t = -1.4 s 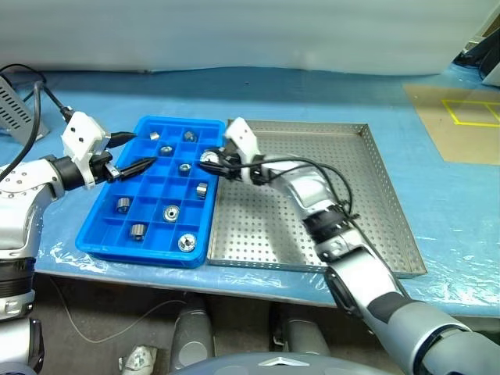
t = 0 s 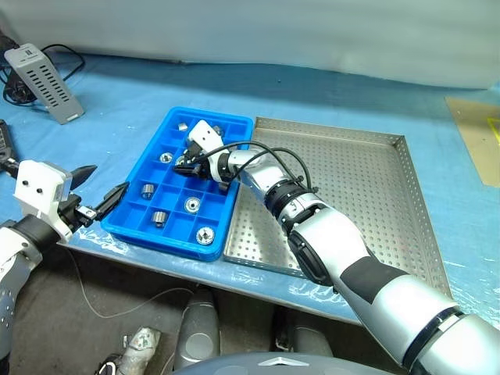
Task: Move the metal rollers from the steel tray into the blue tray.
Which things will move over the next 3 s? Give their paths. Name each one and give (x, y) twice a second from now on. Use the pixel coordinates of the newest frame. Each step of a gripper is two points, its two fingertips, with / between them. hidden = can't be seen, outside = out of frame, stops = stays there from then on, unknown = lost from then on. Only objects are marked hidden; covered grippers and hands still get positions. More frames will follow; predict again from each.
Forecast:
left gripper: (97, 166)/(129, 183) (74, 191)/(113, 202) (89, 183)/(125, 194) (108, 170)/(141, 183) (133, 159)/(161, 174) (160, 148)/(183, 166) (190, 134)/(209, 153)
right gripper: (173, 169)/(184, 155) (175, 173)/(184, 158) (176, 167)/(187, 154) (178, 164)/(188, 149) (189, 152)/(201, 135) (202, 138)/(217, 119) (229, 135)/(247, 117)

